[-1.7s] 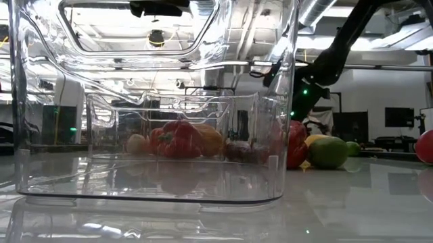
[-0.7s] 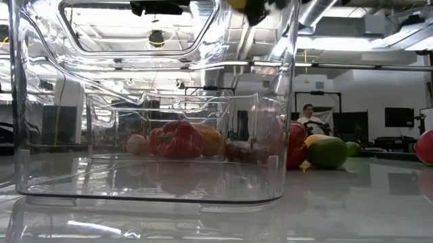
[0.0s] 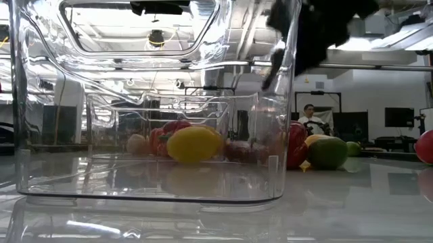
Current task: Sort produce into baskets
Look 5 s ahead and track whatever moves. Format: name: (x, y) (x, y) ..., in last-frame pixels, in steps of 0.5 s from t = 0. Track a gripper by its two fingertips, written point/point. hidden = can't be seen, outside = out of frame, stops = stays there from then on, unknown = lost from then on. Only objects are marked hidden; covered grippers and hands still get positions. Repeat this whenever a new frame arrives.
large yellow lemon: (319, 148) (319, 148) (319, 148) (319, 148) (319, 148) (319, 148) (319, 148) (319, 148) (319, 148) (319, 148) (308, 121)
robot's right gripper: (273, 86)/(264, 91) (276, 124)/(271, 128) (272, 143)/(265, 146) (272, 142)/(266, 144) (267, 136)/(266, 137) (268, 128)/(264, 133) (276, 126)/(271, 131) (319, 120)/(300, 119) (339, 135)/(308, 125) (340, 156)/(304, 142) (333, 140)/(311, 132)

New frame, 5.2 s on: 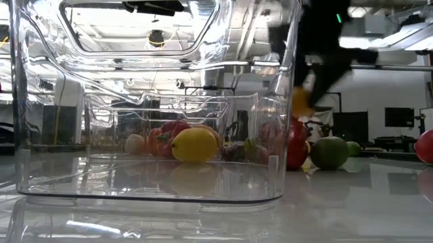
large yellow lemon: (300, 103) (250, 27) (232, 40) (194, 86) (129, 139) (101, 143) (102, 142) (101, 142) (101, 142) (99, 142) (94, 142)
green lime: (328, 153) (328, 153) (328, 153) (328, 153) (328, 153) (328, 153) (332, 143) (299, 92) (225, 79) (198, 145) (187, 146)
robot's left gripper: (176, 15)/(185, 12) (172, 10)/(180, 6) outside outside outside stops
robot's right gripper: (310, 106)/(293, 99) (261, 29)/(244, 40) (236, 50)/(222, 60) (239, 52)/(219, 65) (320, 79)/(300, 83) (346, 154)/(321, 143) (335, 156)/(319, 150) (313, 92)/(301, 92) (238, 46)/(225, 53) (286, 76)/(270, 73) (280, 136)/(270, 130)

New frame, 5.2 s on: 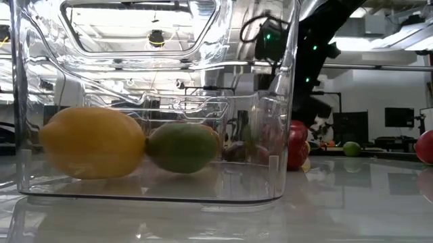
long green vegetable: (251, 140) (248, 131) (252, 96) (223, 39) (207, 31) (194, 29) (190, 79) (194, 124) (197, 131) stops
robot's left gripper: outside (172, 1)/outside (172, 1)/outside outside outside outside outside outside (172, 4)/outside (171, 5)/outside (167, 16)/(170, 10)
robot's right gripper: (277, 147)/(265, 141) (266, 150)/(258, 145) (280, 112)/(276, 107) (221, 41)/(215, 52) (216, 42)/(203, 52) (188, 36)/(187, 41) (191, 60)/(195, 67) (222, 78)/(227, 81) (273, 124)/(270, 123) (407, 118)/(394, 111) (420, 114)/(403, 108)

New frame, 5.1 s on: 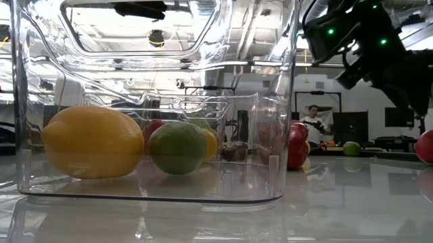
red tomato: (430, 146) (430, 146) (431, 146) (355, 107) (279, 68) (219, 14) (208, 61) (221, 114) (223, 138) stops
robot's left gripper: (166, 18)/(169, 12) (167, 15)/(170, 9) (167, 16)/(170, 10) (169, 12)/(172, 6) outside outside outside outside outside outside outside
robot's right gripper: (427, 113)/(408, 108) outside/(432, 119) outside outside/(413, 132) (290, 73)/(285, 80) (228, 18)/(212, 29) (218, 23)/(204, 40) (289, 74)/(274, 88) (285, 115)/(279, 111) (288, 135)/(285, 132) (283, 136)/(282, 134)

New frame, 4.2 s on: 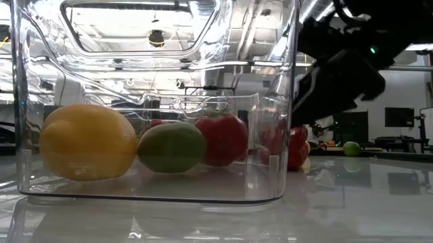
red bell pepper: (287, 145) (286, 143) (285, 140) (283, 138) (258, 85) (287, 119) (327, 143) (359, 145) (361, 145) (363, 145) (368, 144)
robot's right gripper: (282, 125)/(279, 122) (286, 134)/(283, 132) (282, 136)/(281, 134) (286, 119)/(285, 115) (266, 78)/(268, 72) (233, 32)/(237, 31) (266, 93)/(268, 84) (306, 115)/(309, 104) (331, 137)/(335, 124) (357, 148)/(348, 138) (359, 149)/(352, 141)

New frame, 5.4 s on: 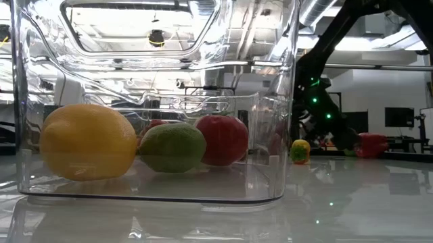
red bell pepper: (370, 145) (370, 145) (371, 145) (370, 143) (349, 130) (291, 109) (234, 87) (208, 102) (205, 113) stops
robot's right gripper: (353, 148)/(347, 142) (355, 151)/(352, 145) (358, 149)/(356, 146) (359, 148)/(359, 147) (339, 130)/(338, 129) (275, 104)/(275, 103) (215, 74)/(215, 73) (203, 74)/(203, 70) (240, 75)/(238, 69) (278, 123)/(278, 120) (280, 132)/(284, 132)

